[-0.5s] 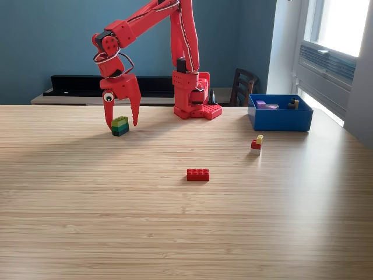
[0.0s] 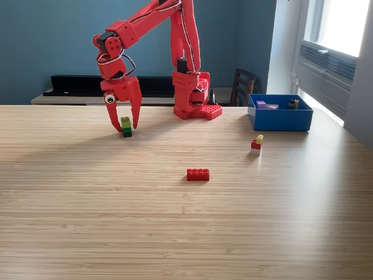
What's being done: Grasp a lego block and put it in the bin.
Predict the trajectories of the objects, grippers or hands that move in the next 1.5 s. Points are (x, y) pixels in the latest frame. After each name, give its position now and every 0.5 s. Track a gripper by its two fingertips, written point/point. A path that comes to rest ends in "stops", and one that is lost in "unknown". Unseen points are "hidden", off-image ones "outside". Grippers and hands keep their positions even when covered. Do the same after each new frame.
green lego stack: (126, 127) (129, 123) (212, 109) (262, 100)
gripper: (133, 130)/(124, 132) (133, 128)/(128, 129) (185, 114)/(183, 116) (276, 100)/(280, 102)

